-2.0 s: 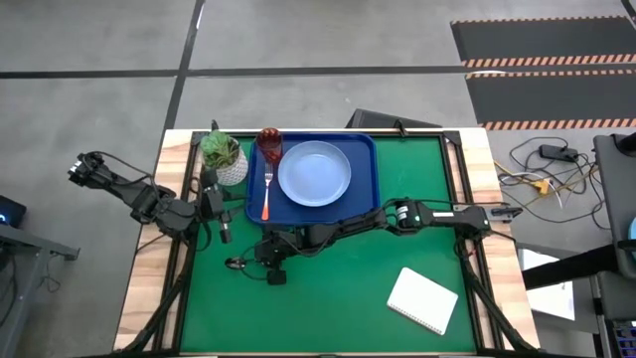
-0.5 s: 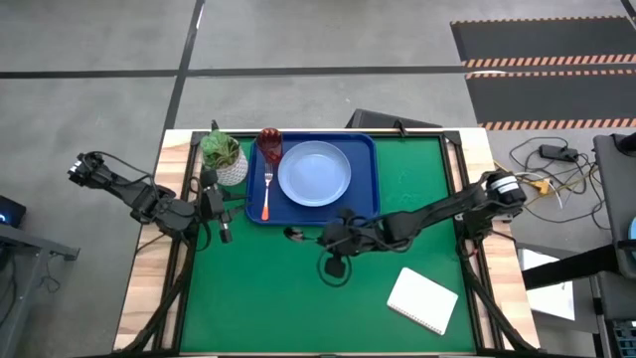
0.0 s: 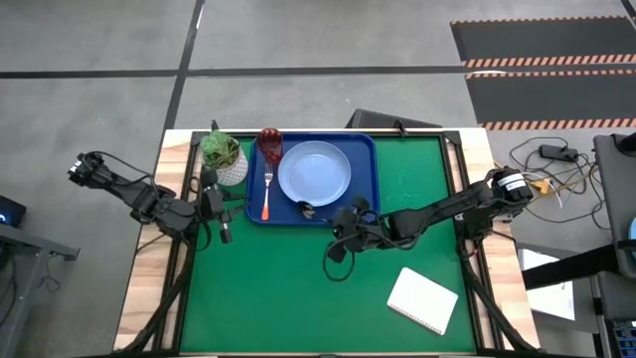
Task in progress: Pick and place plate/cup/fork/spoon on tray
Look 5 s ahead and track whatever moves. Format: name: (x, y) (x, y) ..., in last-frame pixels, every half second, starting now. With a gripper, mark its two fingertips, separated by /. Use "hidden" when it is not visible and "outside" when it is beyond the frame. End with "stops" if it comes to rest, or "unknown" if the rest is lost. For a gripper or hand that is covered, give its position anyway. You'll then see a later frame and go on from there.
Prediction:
spoon with light blue handle: (326, 221) (326, 218) (327, 215) (327, 213) (327, 201) (347, 173) (358, 175) stops
right gripper: (327, 224)/(330, 220) (327, 221)/(330, 217) (328, 219)/(331, 215) (328, 217)/(331, 213) (327, 205)/(331, 202) (345, 178)/(350, 177) (356, 180)/(361, 180) (356, 184)/(361, 184) stops

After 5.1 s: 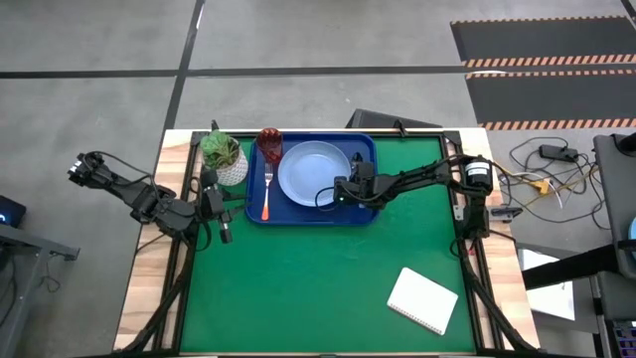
left gripper: (247, 196)/(245, 206) (247, 196)/(245, 206) (246, 201)/(245, 210) (244, 203)/(244, 212) (243, 203)/(244, 210) (245, 209)/(246, 215) (247, 213)/(248, 219) (246, 215)/(247, 223) (249, 217)/(251, 224) stops
right gripper: (353, 184)/(365, 184) (346, 180)/(361, 178) (348, 200)/(361, 196) (359, 217)/(366, 210) (379, 215)/(380, 206) (397, 207)/(397, 200) (406, 206)/(406, 199) (401, 210)/(401, 202) stops

